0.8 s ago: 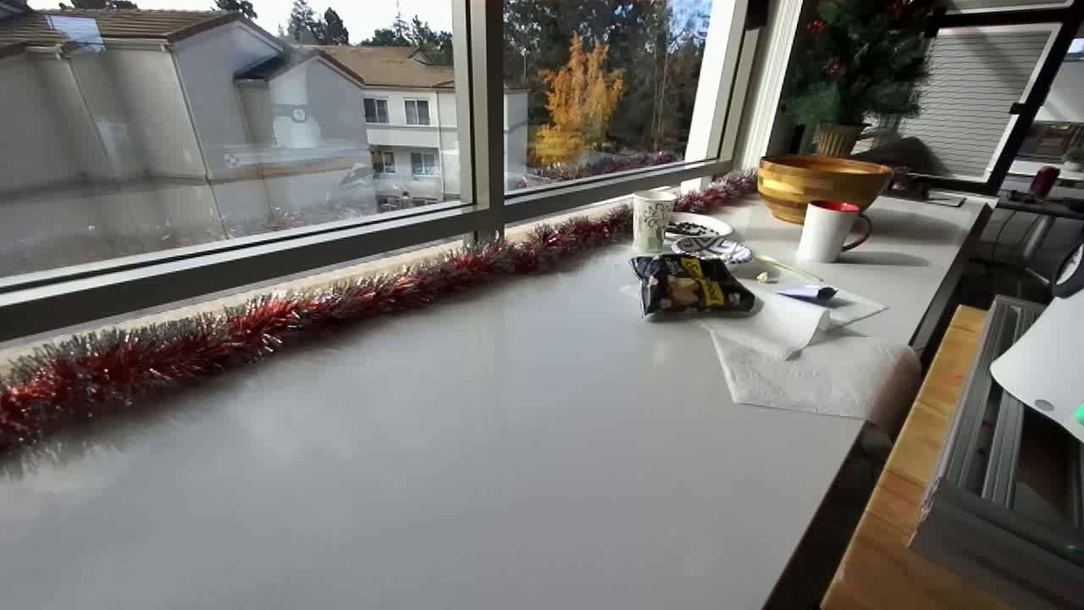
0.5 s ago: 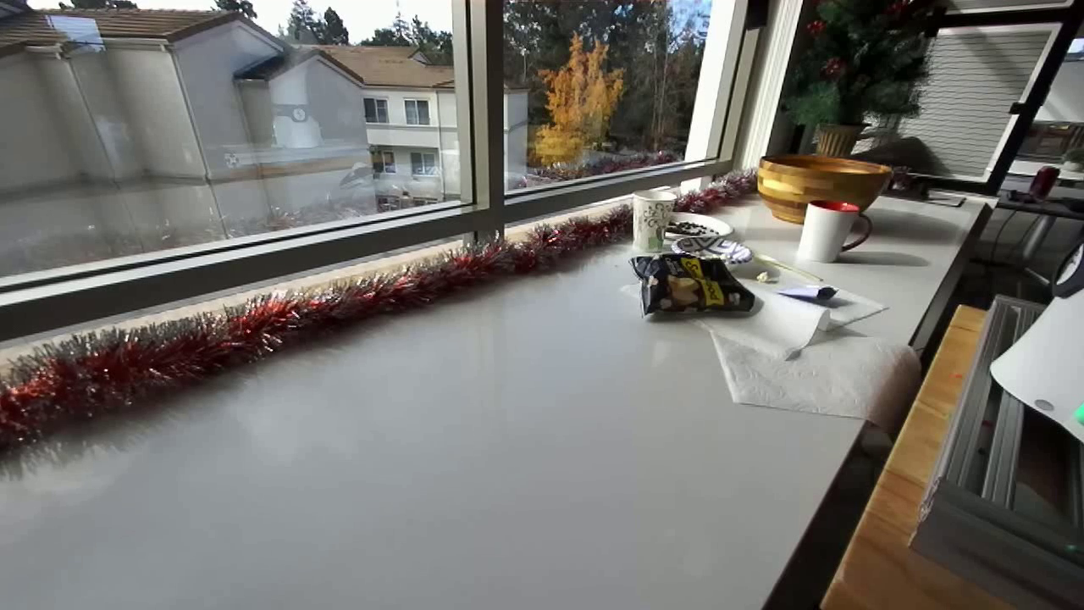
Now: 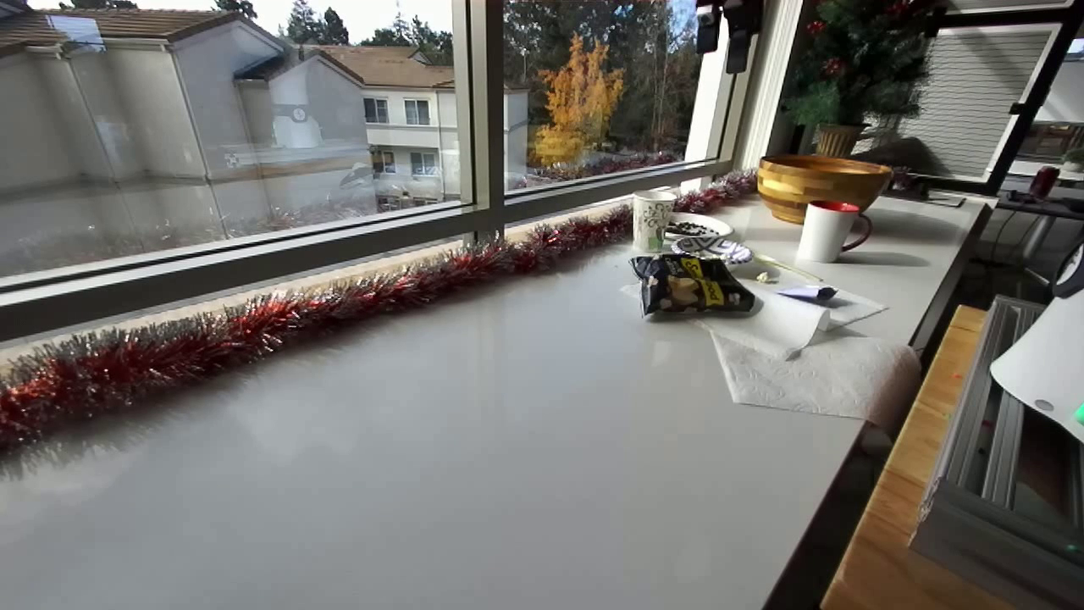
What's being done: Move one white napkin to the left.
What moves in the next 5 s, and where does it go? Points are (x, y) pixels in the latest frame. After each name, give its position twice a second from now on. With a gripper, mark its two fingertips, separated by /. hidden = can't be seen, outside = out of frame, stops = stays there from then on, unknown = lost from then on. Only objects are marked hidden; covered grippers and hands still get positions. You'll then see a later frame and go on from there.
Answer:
large white embossed napkin: (816, 371) (816, 371) (816, 371) (816, 371) (816, 371) (816, 371) (806, 374) (788, 379) (742, 392) (725, 398) (725, 398)
folded white napkin: (771, 322) (771, 322) (771, 322) (771, 322) (771, 322) (770, 322) (759, 325) (739, 329) (695, 336) (681, 337) (681, 337)
flat white napkin: (818, 300) (818, 300) (818, 300) (818, 300) (818, 300) (818, 300) (816, 301) (810, 304) (789, 315) (781, 319) (781, 319)
black and yellow snack bag: (691, 285) (691, 285) (691, 285) (691, 285) (691, 285) (691, 285) (683, 284) (668, 283) (632, 285) (620, 286) (620, 286)
small blue wrapper: (808, 293) (808, 293) (808, 293) (808, 293) (808, 293) (808, 293) (808, 293) (803, 296) (784, 306) stops
pale plastic utensil: hidden hidden hidden hidden hidden hidden hidden (768, 304) (745, 315) (737, 319) (737, 319)
popcorn piece: (764, 276) (764, 276) (764, 276) (764, 276) (764, 276) (764, 276) (764, 277) (760, 279) (745, 288) stops
gripper: (735, 75)/(707, 59) (737, 190)/(712, 192) (748, 253)/(745, 253) (741, 289)/(740, 289) (740, 292)/(740, 292) (733, 310)/(733, 311) (724, 326)/(723, 326) (694, 327)/(693, 327) (647, 330)/(646, 330) (614, 329)/(614, 329) (615, 332)/(615, 332)

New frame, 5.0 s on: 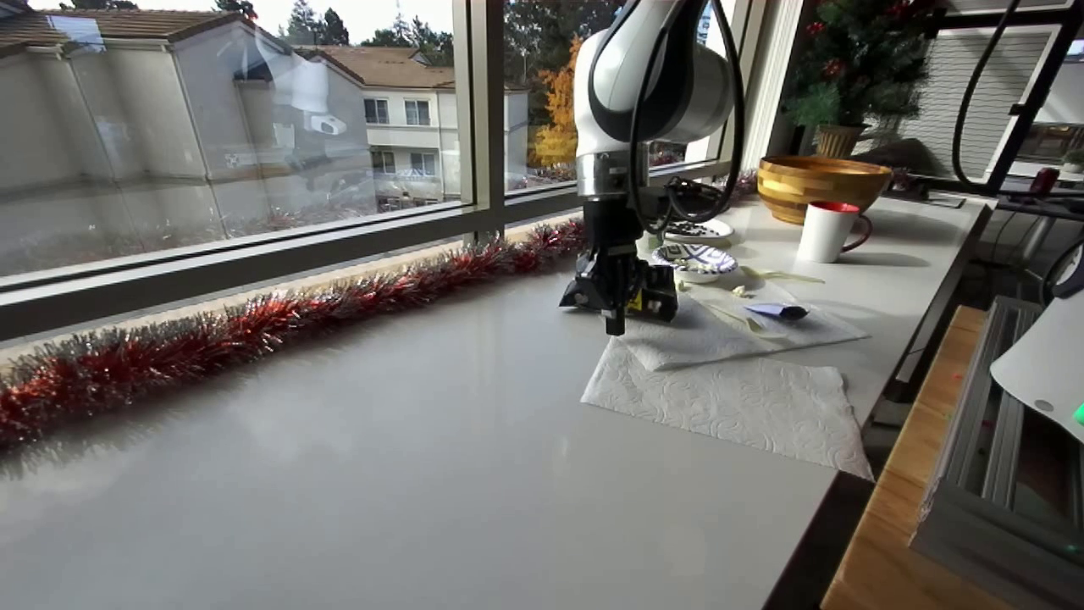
large white embossed napkin: (725, 398) (725, 398) (724, 398) (720, 398) (696, 395) (671, 392) (661, 394) (663, 401) (661, 412) (655, 421) (653, 434)
folded white napkin: (681, 337) (681, 337) (680, 337) (676, 337) (653, 336) (630, 334) (614, 339) (605, 350) (597, 361) (592, 366) (592, 372)
flat white napkin: (781, 319) (781, 319) (780, 319) (778, 319) (754, 321) (730, 324) (709, 325) (693, 327) (683, 330) stops
black and yellow snack bag: (620, 286) (620, 286) (620, 286) (617, 286) (591, 288) (565, 289) (543, 295) (526, 306) (515, 314) stops
small patterned paper plate: (694, 259) (694, 259) (694, 259) (693, 259) (673, 261) (652, 264) (628, 265) (604, 268) (588, 271) stops
small blue wrapper: (777, 310) (777, 310) (777, 310) (774, 312) (750, 315) (725, 318) (704, 319) (687, 320) (677, 321) stops
pale plastic fork: (779, 274) (779, 274) (779, 274) (778, 274) (759, 276) (738, 277) (715, 278) (690, 278) (673, 278) stops
pale plastic utensil: (737, 319) (737, 319) (736, 319) (734, 320) (710, 322) (684, 325) (663, 327) (647, 332) (639, 336) stops
popcorn piece: (740, 291) (740, 291) (740, 291) (739, 291) (716, 294) (692, 296) (670, 298) (651, 299) (639, 301) stops
gripper: (615, 332)/(615, 332) (633, 325)/(633, 325) (640, 333)/(640, 333) (637, 334)/(637, 334) (611, 334)/(611, 334) (581, 337)/(580, 337) (566, 343)/(565, 343) (555, 356)/(555, 357) (549, 367)/(549, 368) (548, 369)/(548, 369) (558, 364)/(550, 374)

